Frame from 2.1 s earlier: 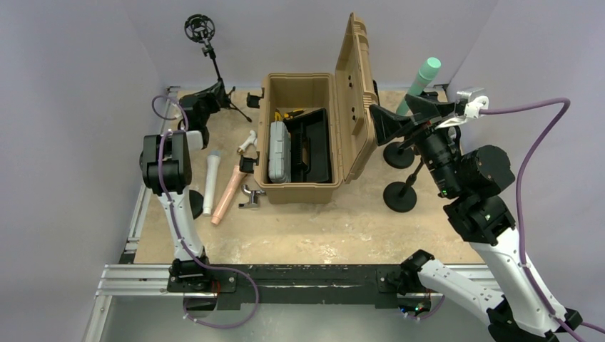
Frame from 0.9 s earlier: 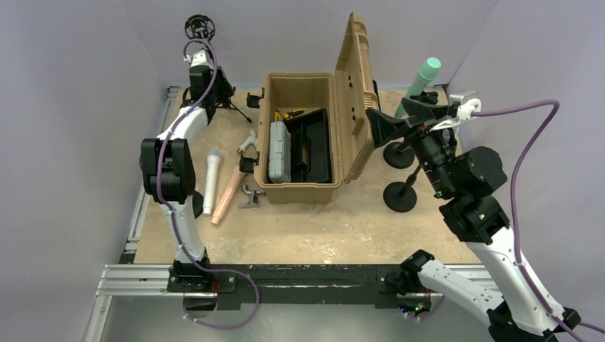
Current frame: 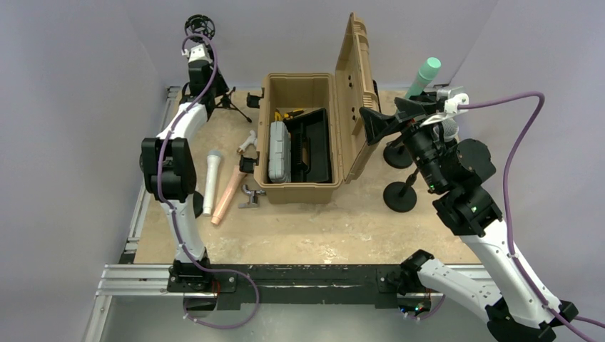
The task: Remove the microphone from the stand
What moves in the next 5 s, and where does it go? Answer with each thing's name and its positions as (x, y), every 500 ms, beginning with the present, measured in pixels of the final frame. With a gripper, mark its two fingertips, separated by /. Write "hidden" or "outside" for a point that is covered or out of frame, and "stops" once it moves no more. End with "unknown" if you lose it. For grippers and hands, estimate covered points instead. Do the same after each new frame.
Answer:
robot's left gripper: (215, 86)/(224, 83) (217, 90)/(224, 88) (218, 88)/(222, 86) (218, 88)/(220, 85) (218, 89)/(217, 86) (217, 100)/(218, 89) (200, 75)/(209, 62) (226, 53)/(240, 43) (247, 93)/(266, 95) (234, 104)/(258, 114) (241, 109)/(265, 120)
robot's right gripper: (363, 107)/(396, 97) (364, 107)/(397, 98) (364, 107)/(397, 98) (364, 107)/(397, 98) (366, 107)/(399, 98) (367, 107)/(400, 98) (368, 108)/(401, 98) (372, 105)/(407, 95) (412, 90)/(452, 97) (432, 100)/(472, 116) (421, 89)/(458, 103)

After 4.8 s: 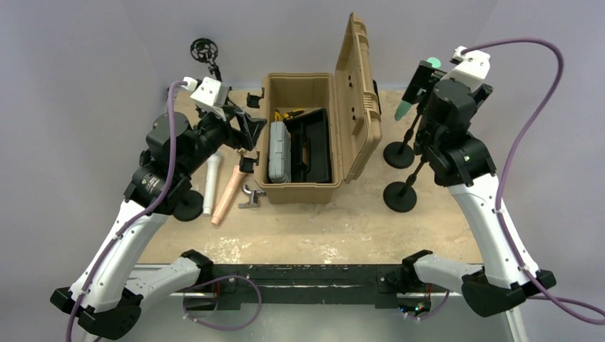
black microphone with silver grille: hidden hidden hidden hidden (421, 155) (393, 165) (390, 167) (388, 166) stops
black round-base stand with ring clip: (411, 179) (411, 179) (411, 179) (404, 181) (393, 186) (370, 199) stops
robot's left gripper: (240, 108)/(265, 119) (244, 110)/(268, 122) (244, 110)/(268, 122) (245, 110)/(270, 122) (250, 113)/(274, 124) (279, 123)/(298, 138) (344, 175)/(360, 203) (353, 162)/(376, 188) (356, 157)/(382, 181) (365, 171)/(387, 193) (376, 183)/(377, 185)
robot's right gripper: (424, 80)/(462, 94) (435, 109)/(470, 128) (431, 127)/(461, 141) (440, 132)/(458, 138) (417, 139)/(437, 135) (385, 154)/(401, 144) (384, 157)/(399, 147) (383, 156)/(398, 147) (380, 154)/(395, 145) stops

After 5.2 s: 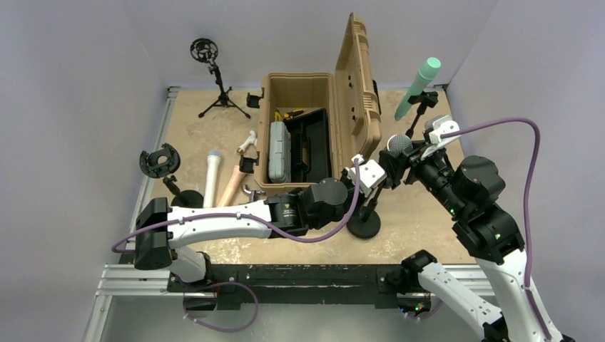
black microphone with silver grille: (389, 161) (389, 161) (389, 157) (391, 156) (392, 155) (393, 155) (396, 153) (396, 149) (389, 152) (388, 157) (387, 161)
black round-base stand with ring clip: (371, 202) (365, 203) (361, 204) (362, 204) (360, 203) (359, 202) (360, 201) (360, 203) stops
robot's left gripper: (374, 186)/(375, 186) (365, 173)/(387, 198) (379, 169)/(401, 189) (382, 170)/(395, 181) (377, 170)/(393, 184) (374, 165)/(394, 180) (376, 168)/(387, 177) (373, 170)/(386, 181) stops
robot's right gripper: (382, 150)/(398, 141) (383, 148)/(398, 141) (385, 142)/(400, 140) (387, 144)/(403, 141) (385, 145)/(401, 142) (390, 141)/(405, 142) (394, 136)/(409, 137) (397, 131)/(413, 129) (381, 139)/(396, 132) (379, 148)/(393, 138) (378, 148)/(393, 137)

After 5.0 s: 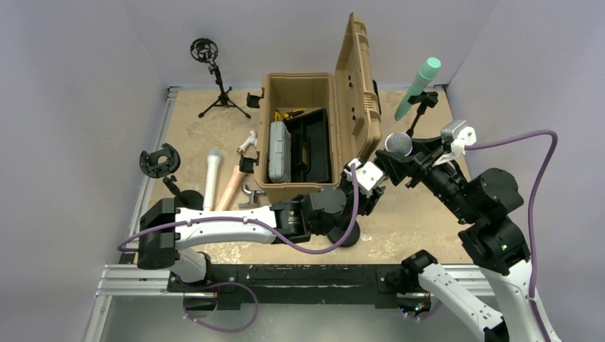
black microphone with silver grille: (387, 162) (386, 161) (386, 159) (386, 156) (388, 149) (385, 154) (383, 154) (382, 153) (379, 150) (381, 149) (402, 144)
robot's left gripper: (370, 173)/(383, 185) (369, 172)/(382, 183) (366, 171)/(383, 187) (364, 174)/(374, 183) (363, 174)/(376, 185) (358, 173)/(374, 186) (353, 172)/(372, 187) (359, 167)/(374, 178) (357, 168)/(372, 179) (356, 170)/(372, 184) (358, 175)/(369, 185)
robot's right gripper: (379, 148)/(393, 137) (376, 143)/(391, 132) (377, 147)/(392, 137) (381, 143)/(395, 132) (383, 133)/(398, 122) (375, 139)/(389, 126) (375, 140)/(389, 126) (374, 138)/(387, 124) (370, 135)/(384, 122) (373, 135)/(386, 121) (378, 131)/(392, 116)

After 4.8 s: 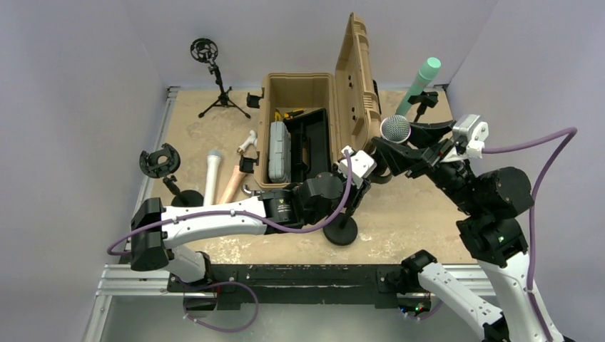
black microphone with silver grille: (386, 151) (427, 132) (434, 141) (402, 171) (396, 175) (389, 180) (388, 178) (385, 177) (383, 176) (380, 182) (381, 191)
black round-base stand with ring clip: (354, 202) (351, 203) (348, 205) (347, 208) (346, 208) (346, 208) (346, 208) (346, 208) (346, 208) (346, 210) (344, 215)
robot's left gripper: (359, 175)/(368, 183) (353, 176)/(366, 187) (352, 179)/(365, 191) (348, 182)/(364, 201) (335, 183)/(350, 204) (332, 164)/(346, 180) (348, 176)/(358, 187) (346, 168)/(360, 181) (348, 167)/(357, 174) (351, 180)/(359, 187) (343, 188)/(354, 197)
robot's right gripper: (375, 133)/(389, 119) (417, 106)/(435, 94) (434, 116)/(450, 123) (407, 145)/(419, 154) (409, 159)/(413, 169) (405, 162)/(407, 172) (399, 164)/(403, 174) (394, 155)/(405, 174) (395, 155)/(409, 172) (402, 140)/(420, 157) (404, 129)/(428, 142)

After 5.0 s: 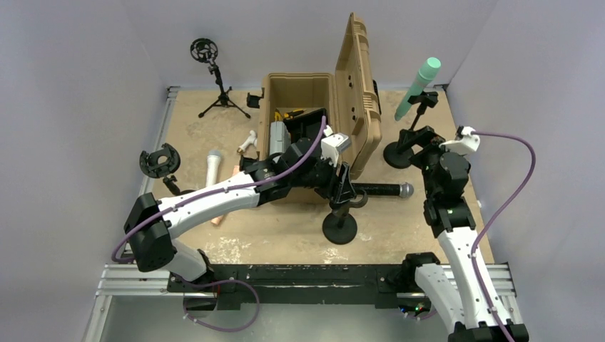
black microphone with silver grille: (381, 190) (382, 201) (383, 210) stops
mint green microphone: (418, 89) (418, 89) (418, 89) (418, 89) (416, 89) (409, 90) (398, 94) stops
black round-base microphone stand: (408, 134) (408, 134) (408, 134) (408, 134) (408, 134) (402, 136) (392, 139) stops
robot's left gripper: (343, 189)/(354, 196) (336, 166)/(353, 184) (303, 159)/(320, 184) (298, 159)/(316, 184) (296, 158)/(315, 183) (303, 142)/(325, 167) (334, 123)/(358, 147) (343, 128)/(366, 152) (342, 124)/(364, 151) (372, 101)/(390, 130) (387, 91)/(408, 116)
robot's right gripper: (403, 130)/(426, 144) (420, 106)/(450, 118) (418, 79)/(448, 92) (419, 66)/(448, 80) (415, 69)/(438, 78) (411, 71)/(423, 76) (399, 77)/(412, 82) (406, 68)/(437, 79) (458, 48)/(489, 64) (441, 119)/(464, 120) (403, 137)/(420, 125)

